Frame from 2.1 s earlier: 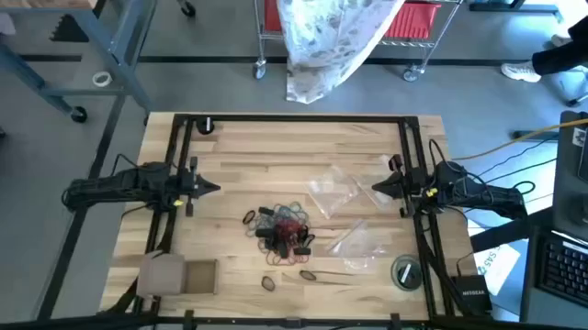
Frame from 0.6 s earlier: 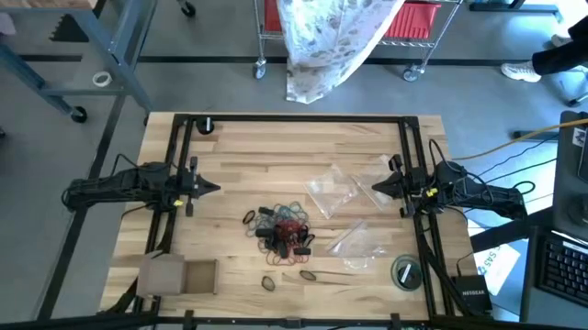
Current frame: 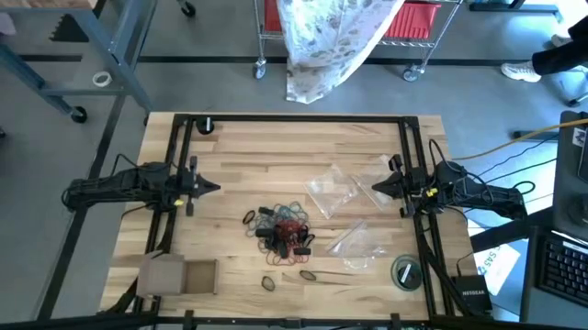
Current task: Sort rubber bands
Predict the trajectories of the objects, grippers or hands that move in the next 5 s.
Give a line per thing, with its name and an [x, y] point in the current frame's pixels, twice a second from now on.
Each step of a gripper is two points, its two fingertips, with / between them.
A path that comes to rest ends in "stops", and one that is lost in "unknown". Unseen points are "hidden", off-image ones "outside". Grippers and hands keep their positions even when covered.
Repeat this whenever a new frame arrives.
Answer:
clear plastic zip bag: [333, 191] [333, 191] [333, 191] [333, 191] [332, 191] [330, 191] [327, 188] [323, 183] stops
robot's left gripper: [221, 188]/[221, 188] [220, 172]/[220, 172] [224, 162]/[224, 162] [262, 168]/[262, 168] [281, 181]/[281, 181] [287, 188]/[287, 188] [289, 188]/[289, 188] [303, 182]/[303, 182] [305, 174]/[306, 182] [313, 175]/[314, 186] [314, 176]/[314, 182]
robot's right gripper: [372, 188]/[372, 188] [375, 181]/[375, 181] [368, 173]/[368, 173] [347, 185]/[347, 184] [340, 206]/[339, 199] [340, 208]/[337, 200] [333, 195]/[333, 194] [330, 187]/[330, 187] [331, 180]/[331, 180] [326, 180]/[326, 180] [326, 180]/[326, 180]

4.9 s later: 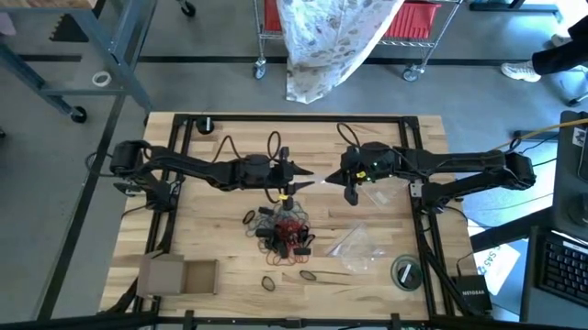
robot's left gripper: [314, 175]/[314, 183] [313, 179]/[313, 181] [313, 179]/[313, 181] [313, 179]/[313, 181] [313, 180]/[313, 181] [310, 182]/[310, 184] [305, 186]/[306, 188] [302, 174]/[303, 182] [306, 171]/[307, 180] [307, 170]/[308, 179] [308, 175]/[309, 183]
robot's right gripper: [326, 180]/[326, 180] [326, 180]/[326, 180] [328, 177]/[328, 171] [316, 178]/[316, 173] [313, 176]/[313, 176] [323, 169]/[323, 169] [329, 168]/[329, 168] [330, 169]/[330, 169] [319, 175]/[319, 175] stops

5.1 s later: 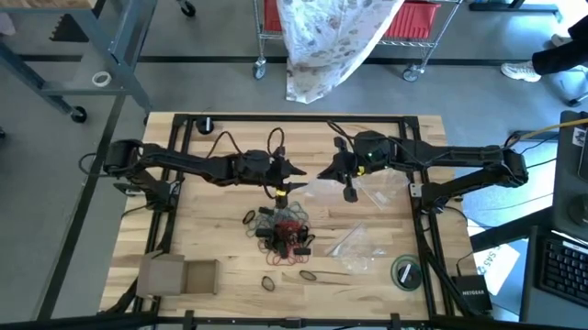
clear plastic zip bag: [319, 188] [316, 186] [316, 187] [316, 187] [316, 186] [317, 185] [315, 186] [315, 186] [315, 185] [314, 181] [312, 173]

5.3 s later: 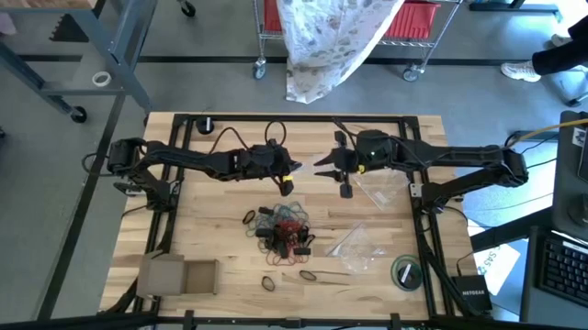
clear plastic zip bag: [311, 169] [305, 181] [299, 190] [296, 194] [296, 192] [296, 191] [294, 192] [292, 194] [291, 195] [292, 193] [293, 189]
robot's left gripper: [301, 166]/[301, 166] [304, 181]/[304, 181] [300, 188]/[300, 188] [300, 192]/[300, 192] [301, 194]/[301, 194] [296, 175]/[296, 175] [297, 169]/[297, 169] [294, 176]/[294, 176] [293, 178]/[293, 178] stops
robot's right gripper: [315, 175]/[314, 167] [304, 190]/[302, 183] [298, 196]/[296, 189] [303, 200]/[300, 193] [304, 196]/[302, 191] [308, 202]/[308, 202] [306, 206]/[306, 205] [302, 202]/[302, 202] [300, 210]/[300, 209] [301, 204]/[301, 201] [307, 193]/[309, 184]

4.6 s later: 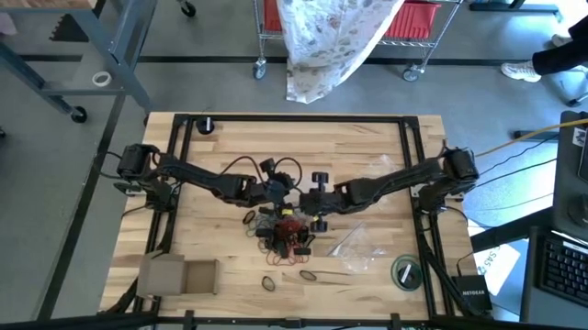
robot's left gripper: [294, 180]/[294, 180] [296, 182]/[296, 182] [296, 186]/[296, 186] [283, 193]/[285, 200] [267, 208]/[268, 216] [265, 202]/[267, 210] [267, 203]/[267, 204] [267, 204]/[269, 211] [277, 212]/[277, 212] [296, 200]/[296, 200] [293, 202]/[293, 202]
robot's right gripper: [305, 203]/[305, 199] [305, 189]/[306, 181] [304, 186]/[305, 184] [305, 183]/[305, 183] [305, 183]/[305, 183] [304, 184]/[304, 184] [304, 184]/[304, 184] [304, 186]/[304, 186] [304, 186]/[304, 186] [299, 187]/[299, 187] [299, 189]/[299, 189]

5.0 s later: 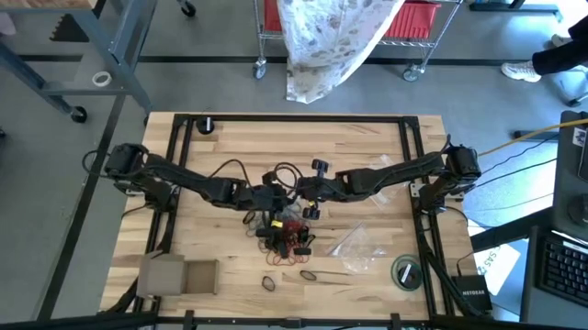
clear plastic zip bag: [290, 191] [288, 189] [289, 183] [291, 180] [293, 175] [293, 176] [290, 181] stops
robot's left gripper: [293, 202]/[293, 202] [292, 203]/[292, 203] [291, 192]/[291, 192] [298, 192]/[298, 192] [292, 193]/[292, 193] [298, 189]/[298, 189] [296, 194]/[296, 194] [292, 195]/[292, 195] [295, 191]/[295, 191] [294, 194]/[297, 201] [284, 192]/[286, 201]

